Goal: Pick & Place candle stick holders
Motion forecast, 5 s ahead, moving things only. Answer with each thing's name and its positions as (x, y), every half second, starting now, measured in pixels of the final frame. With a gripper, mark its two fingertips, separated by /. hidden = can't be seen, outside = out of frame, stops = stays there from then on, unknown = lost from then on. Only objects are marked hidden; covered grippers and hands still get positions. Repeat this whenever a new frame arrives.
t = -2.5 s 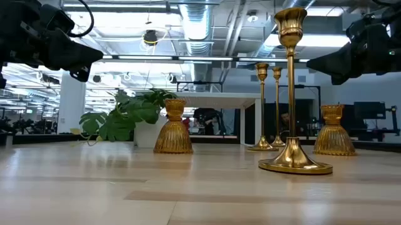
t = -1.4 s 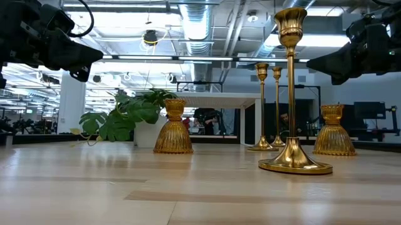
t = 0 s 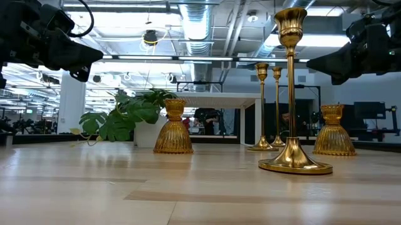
robot's left gripper: (101, 57)/(100, 57) (101, 57)/(100, 56) (101, 56)/(101, 56) (101, 54)/(101, 54) (113, 55)/(112, 55) (116, 60)/(116, 60) stops
robot's right gripper: (307, 65)/(307, 65) (307, 65)/(307, 65) (307, 65)/(307, 65) (307, 65)/(307, 65) (305, 64)/(305, 64) (296, 74)/(296, 74) (287, 79)/(289, 80) (271, 88)/(278, 90) (266, 96)/(274, 97) (271, 99)/(277, 99) (281, 100)/(287, 100)

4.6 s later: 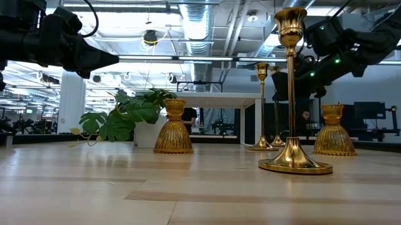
tall brass candlestick: (276, 107) (278, 107) (278, 107) (279, 101) (280, 93) (269, 74) (239, 46) (217, 52) (219, 57) (223, 62) (227, 65)
robot's right gripper: (273, 99)/(279, 99) (280, 100)/(287, 100) (274, 108)/(286, 108) (274, 102)/(280, 103) (277, 99)/(278, 99) (269, 67)/(270, 67) (230, 41)/(230, 41) (211, 46)/(211, 46) (215, 53)/(215, 53) (219, 59)/(219, 59) (223, 64)/(223, 64)

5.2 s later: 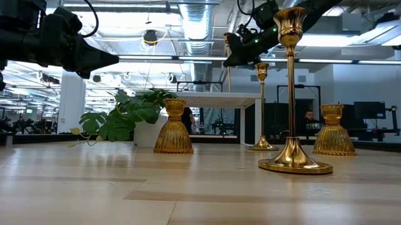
robot's right gripper: (224, 65)/(224, 65) (225, 63)/(229, 65) (254, 48)/(258, 52) (276, 60)/(275, 63) (280, 75)/(279, 78) (269, 94)/(268, 96) (257, 103)/(257, 105) (257, 103)/(258, 105) (267, 110)/(267, 113) (264, 110)/(264, 112) (252, 97)/(252, 99)

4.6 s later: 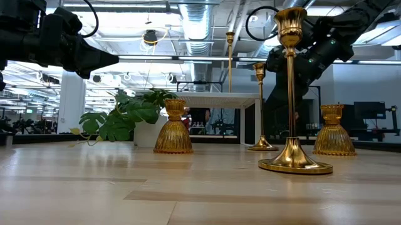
medium brass candlestick: (261, 107) (262, 107) (263, 106) (250, 68) (242, 52) (236, 47) (224, 58) (214, 66) stops
robot's right gripper: (263, 109)/(263, 111) (252, 97)/(252, 99) (252, 97)/(252, 97) (240, 60)/(240, 61) (234, 39)/(234, 39) (233, 36)/(233, 36) (216, 47)/(216, 47) (207, 62)/(207, 62) (208, 62)/(208, 62) (209, 64)/(210, 65) (214, 56)/(215, 58)

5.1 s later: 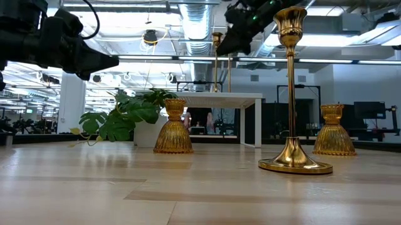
robot's left gripper: (118, 65)/(118, 64) (119, 76)/(119, 76) stops
robot's right gripper: (217, 52)/(218, 53) (247, 44)/(247, 46) (262, 49)/(261, 51) (268, 50)/(267, 51) (268, 49)/(268, 49) (267, 62)/(267, 62) (275, 77)/(275, 77) (297, 83)/(297, 83) (306, 76)/(306, 77) (298, 94)/(283, 103) (312, 79)/(275, 100)

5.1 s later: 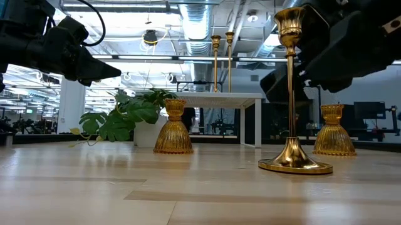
short brass candlestick: (292, 92) (292, 92) (290, 84) (260, 46) (241, 41) (241, 54) (243, 64) (240, 69) stops
robot's left gripper: (120, 75)/(120, 75) (120, 87)/(119, 87) (119, 92)/(119, 92) (119, 91)/(119, 91) (121, 88)/(121, 87) stops
robot's right gripper: (308, 75)/(271, 97) (298, 89)/(284, 97) (281, 80)/(280, 81) (257, 36)/(257, 37) (237, 40)/(237, 40) (238, 55)/(238, 55) (241, 61)/(241, 61) (235, 69)/(235, 69) (234, 72)/(234, 72) (235, 73)/(235, 74) (238, 76)/(240, 78)

